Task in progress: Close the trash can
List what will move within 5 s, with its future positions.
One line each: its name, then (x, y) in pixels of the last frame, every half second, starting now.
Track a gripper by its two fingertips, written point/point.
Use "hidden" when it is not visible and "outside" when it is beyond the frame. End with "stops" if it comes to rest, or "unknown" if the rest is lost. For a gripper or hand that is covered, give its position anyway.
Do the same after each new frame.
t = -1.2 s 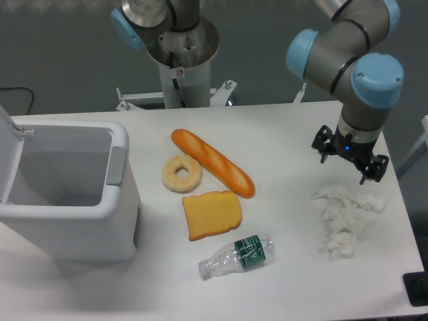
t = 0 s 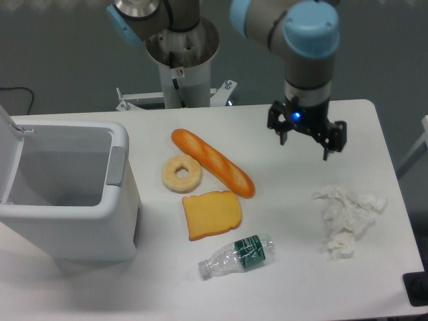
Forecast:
white trash can lid: (5, 148) (5, 148) (5, 148) (5, 148) (5, 148) (5, 148) (6, 143) (12, 142) (30, 154) (49, 160) (54, 165)
gripper: (322, 158)/(283, 143) (253, 125)/(211, 118) (169, 121)/(128, 112) (84, 103)/(41, 89) (32, 107)/outside (16, 111)/outside (19, 117)/outside (57, 118)/(4, 105) (93, 143)/(41, 133) (125, 162)/(73, 155) (138, 172)/(89, 166)

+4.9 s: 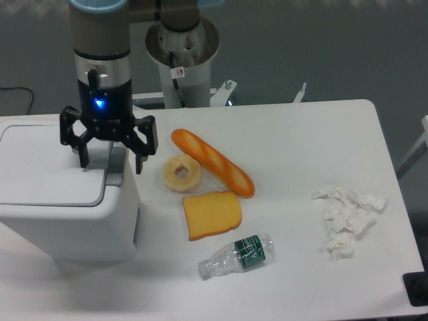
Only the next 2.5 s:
gripper: (138, 172)/(88, 166) (143, 173)/(93, 168) (146, 174)/(97, 170) (192, 167)/(141, 166) (334, 161)/(288, 160) (383, 174)/(340, 168)

